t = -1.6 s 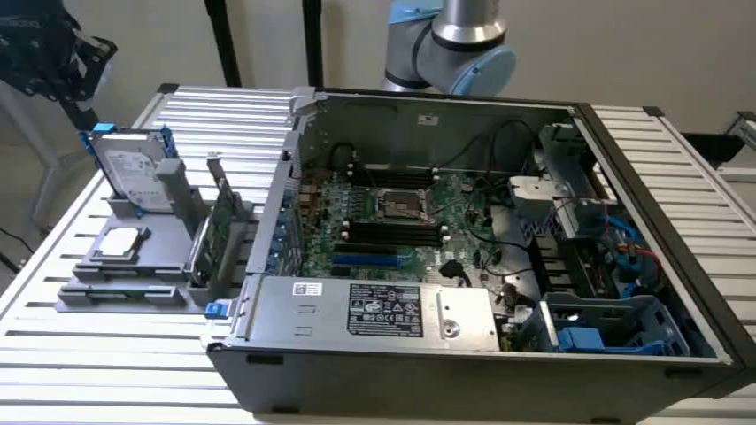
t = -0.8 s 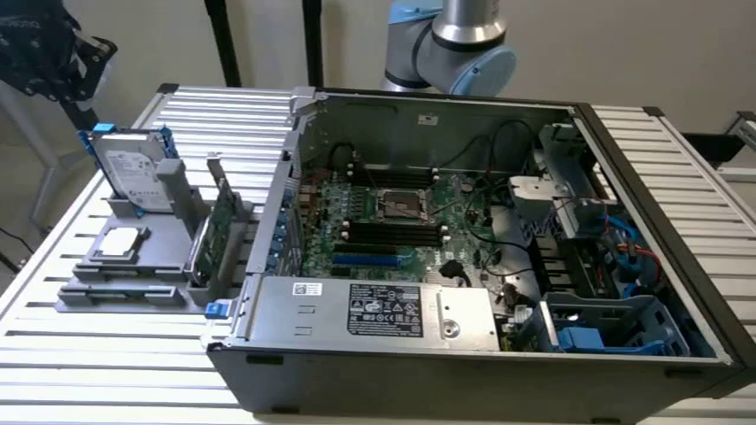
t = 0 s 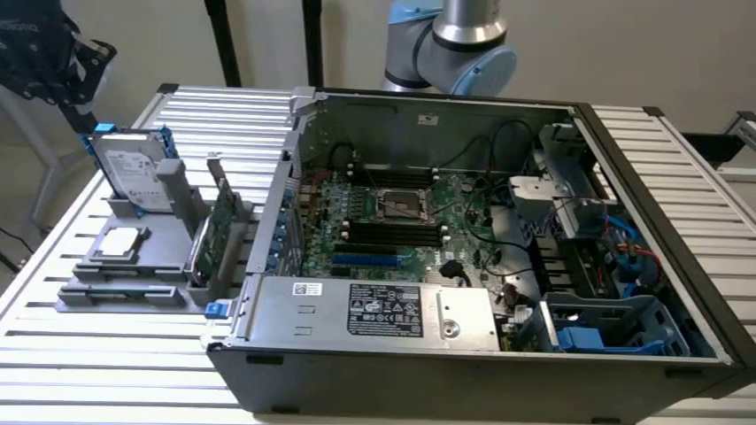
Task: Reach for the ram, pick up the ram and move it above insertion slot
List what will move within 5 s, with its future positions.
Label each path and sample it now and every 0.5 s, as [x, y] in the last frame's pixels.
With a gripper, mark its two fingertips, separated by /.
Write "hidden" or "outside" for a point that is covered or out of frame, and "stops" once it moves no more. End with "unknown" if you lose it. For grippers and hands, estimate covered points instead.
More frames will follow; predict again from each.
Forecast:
gripper: [94, 128]/[94, 128] [92, 142]/[91, 142] [86, 164]/[85, 163] [80, 184]/[80, 184] [79, 192]/[78, 192] stops

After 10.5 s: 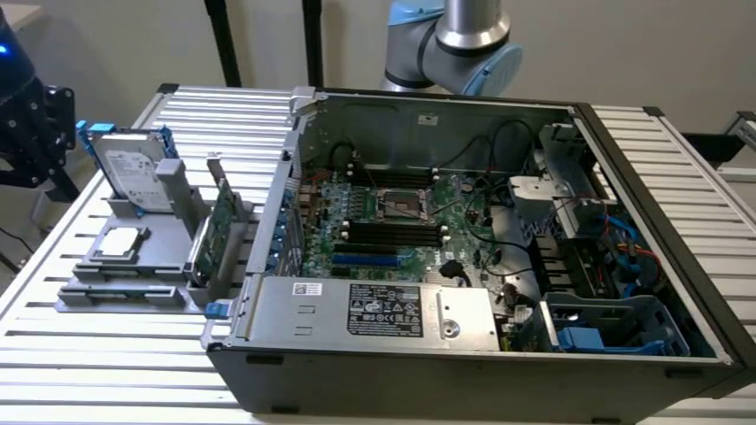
gripper: [76, 200]/[76, 200] [77, 200]/[77, 201] [78, 201]/[78, 201] [80, 197]/[76, 206] [84, 198]/[76, 214] [87, 205]/[80, 221] [90, 212]/[84, 228] [93, 219]/[87, 235] [96, 226]/[90, 242] [99, 233]/[93, 248] [101, 240]/[95, 256]

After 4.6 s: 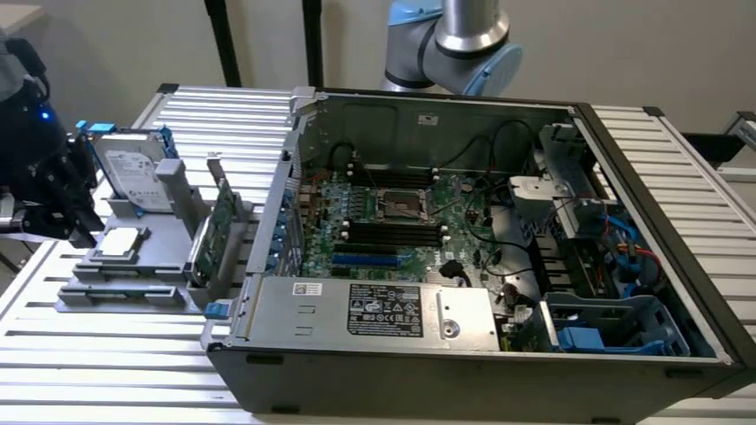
gripper: [99, 234]/[93, 250] [101, 241]/[95, 257] [103, 248]/[98, 264] [105, 253]/[99, 269] [104, 259]/[98, 275] [105, 265]/[99, 281] [107, 269]/[102, 285] [110, 274]/[105, 290] [113, 279]/[108, 295] [115, 284]/[110, 300] [118, 288]/[113, 304]

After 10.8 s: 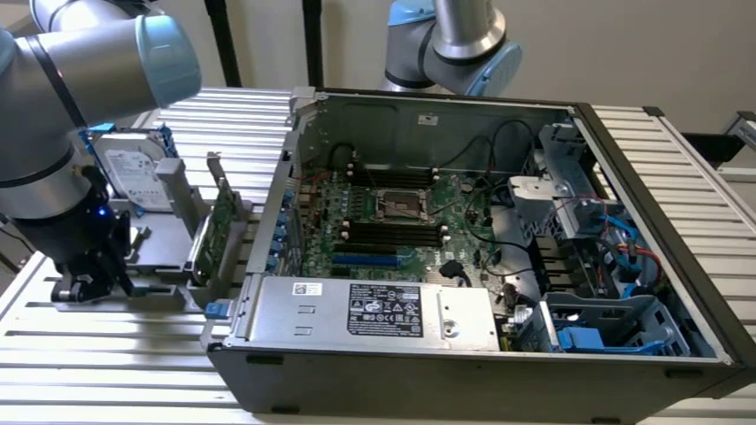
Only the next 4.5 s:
green RAM stick: [118, 293] [115, 289] [111, 283] [106, 276] [108, 264] [110, 253] [113, 241] [120, 227] [131, 213] [142, 198]
gripper: [123, 297]/[122, 299] [120, 294]/[118, 296] [115, 288]/[114, 290] [111, 280]/[110, 282] [107, 268]/[106, 271] [108, 256]/[107, 259] [120, 243]/[119, 246] [136, 229]/[135, 232] [152, 214]/[151, 217] [170, 198]/[169, 200]

